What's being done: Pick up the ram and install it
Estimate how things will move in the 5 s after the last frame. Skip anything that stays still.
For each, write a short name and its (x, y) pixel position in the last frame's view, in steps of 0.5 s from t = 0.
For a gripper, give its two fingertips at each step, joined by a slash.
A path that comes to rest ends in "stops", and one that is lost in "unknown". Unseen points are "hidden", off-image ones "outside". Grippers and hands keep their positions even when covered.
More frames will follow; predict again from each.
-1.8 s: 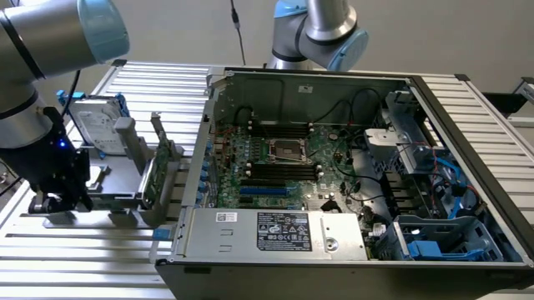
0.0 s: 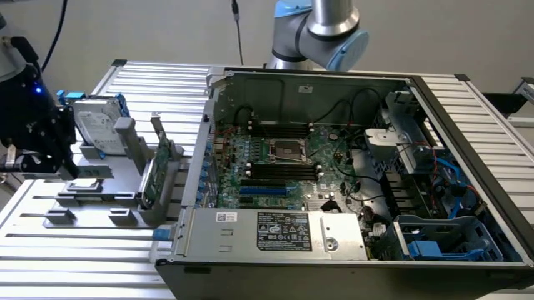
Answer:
green RAM stick: (63, 172) (71, 163) (81, 156) (92, 150) (104, 146) (115, 141) (123, 137) (131, 132) (139, 127) (146, 123) (156, 119)
gripper: (72, 175)/(71, 177) (77, 166)/(76, 168) (86, 159)/(85, 161) (98, 153)/(97, 155) (111, 148)/(110, 150) (122, 144)/(121, 146) (131, 140)/(130, 142) (139, 135)/(138, 137) (146, 131)/(145, 133) (153, 126)/(153, 128) (161, 122)/(160, 124)

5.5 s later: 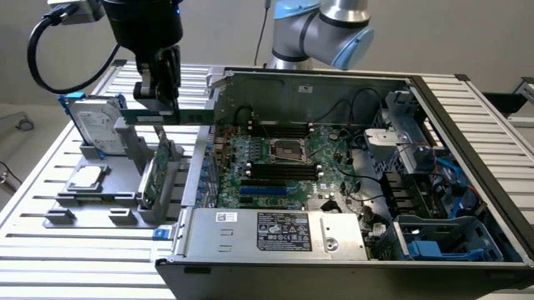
green RAM stick: (167, 117) (182, 115) (197, 114) (212, 113) (227, 112) (240, 112) (251, 114) (262, 115) (273, 116) (284, 118) (287, 121)
gripper: (174, 120)/(174, 122) (188, 119)/(188, 120) (203, 117)/(202, 119) (217, 116)/(217, 118) (232, 116)/(232, 117) (247, 115)/(247, 117) (261, 114)/(261, 116) (273, 114)/(273, 116) (280, 116)/(280, 117) (286, 120)/(287, 121) (290, 124)/(290, 126)

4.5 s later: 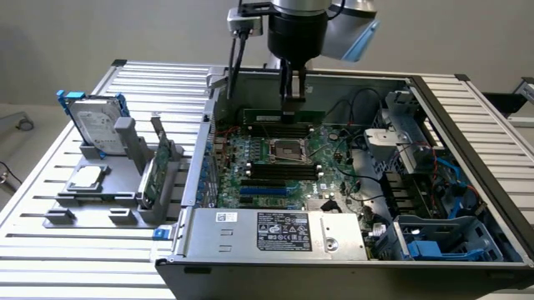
green RAM stick: (284, 118) (287, 121) (290, 124) (290, 129) (290, 134) (290, 138) (290, 143) (290, 147) (290, 152) (289, 156) (288, 160)
gripper: (286, 120)/(287, 121) (290, 124)/(290, 126) (292, 128)/(292, 129) (293, 132)/(293, 133) (293, 136)/(293, 137) (293, 141)/(293, 143) (293, 147)/(293, 148) (292, 151)/(292, 153) (292, 154)/(292, 156) (291, 158)/(291, 159) (291, 161)/(291, 162)

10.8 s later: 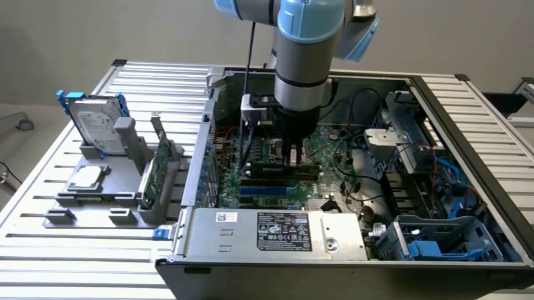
gripper: (287, 171)/(287, 172) (287, 171)/(287, 173) (287, 171)/(287, 173) (287, 172)/(287, 173) (287, 172)/(287, 174) (287, 168)/(287, 176) (288, 160)/(288, 170) (289, 156)/(289, 164) stops

